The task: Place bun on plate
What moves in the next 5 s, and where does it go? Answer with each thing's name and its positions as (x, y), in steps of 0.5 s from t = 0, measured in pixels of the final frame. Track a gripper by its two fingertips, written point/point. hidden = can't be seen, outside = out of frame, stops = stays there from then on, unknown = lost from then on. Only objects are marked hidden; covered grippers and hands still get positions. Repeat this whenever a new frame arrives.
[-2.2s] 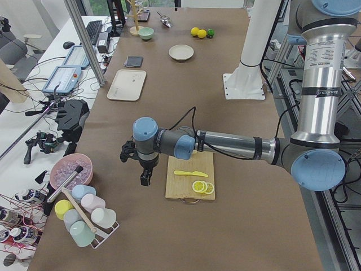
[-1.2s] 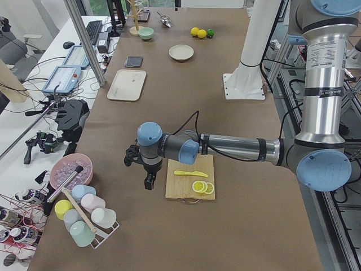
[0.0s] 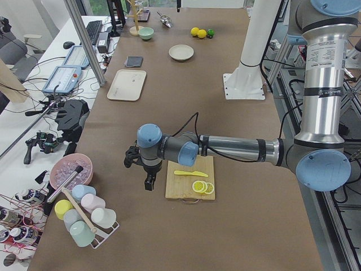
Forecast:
round cream plate: (181, 53) (181, 53) (181, 53) (181, 53) (181, 52) (179, 52) (178, 52) (179, 55) (182, 61) (185, 68) (187, 73)
left gripper: (149, 190)/(152, 180) (148, 190)/(151, 180) (146, 189)/(150, 180) (146, 189)/(149, 179) (146, 188)/(149, 179) (146, 187)/(149, 178) (146, 186)/(149, 177) (153, 181)/(155, 171) (166, 169)/(166, 161) (180, 159)/(178, 151) (186, 157)/(184, 150)
right gripper: (178, 12)/(178, 11) (179, 23)/(179, 22) (180, 34)/(180, 32) (182, 44)/(182, 42) (182, 47)/(182, 46) (181, 46)/(181, 45) (179, 45)/(179, 44) (179, 48)/(179, 47) (183, 54)/(183, 53) (186, 61)/(186, 60) (188, 66)/(188, 64)

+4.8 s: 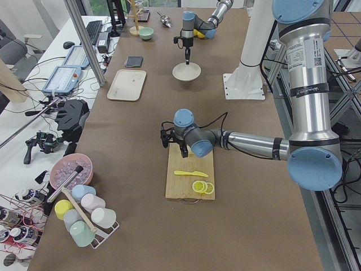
round cream plate: (187, 72) (187, 74) (188, 77) (188, 79) (189, 80) (190, 81) stops
small pale bun: (190, 151) (190, 151) (190, 151) (190, 151) (190, 151) (189, 147) (186, 138) (183, 129) (184, 115) (187, 98) (190, 82)
left gripper: (185, 158)/(183, 150) (187, 157)/(185, 149) (190, 157)/(187, 149) (192, 157)/(188, 149) (193, 157)/(189, 149) (192, 154)/(189, 146) (189, 144)/(186, 136) (186, 133)/(183, 127) (187, 119)/(184, 113) (189, 102)/(186, 96) (192, 85)/(189, 80)
right gripper: (187, 64)/(187, 63) (188, 67)/(188, 66) (189, 69)/(189, 68) (190, 72)/(190, 71) (190, 72)/(190, 71) (189, 72)/(189, 70) (185, 68)/(186, 66) (181, 65)/(183, 62) (178, 61)/(180, 57) (175, 56)/(176, 52) (172, 51)/(173, 47)

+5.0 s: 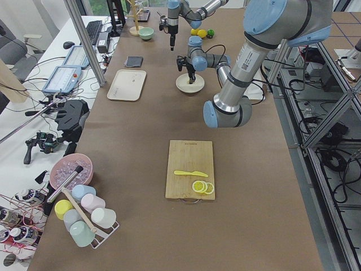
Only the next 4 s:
left gripper: (192, 84)/(189, 79) (192, 85)/(193, 81) (185, 95)/(188, 90) (164, 118)/(170, 109) (143, 141)/(151, 129) (135, 172)/(143, 159) (138, 191)/(143, 180) (137, 193)/(142, 182) (137, 195)/(142, 184)
right gripper: (172, 51)/(173, 46) (172, 51)/(174, 46) (171, 46)/(173, 42) (169, 34)/(169, 31) (166, 22)/(166, 19) (168, 15)/(168, 12) (172, 13)/(172, 10) stops

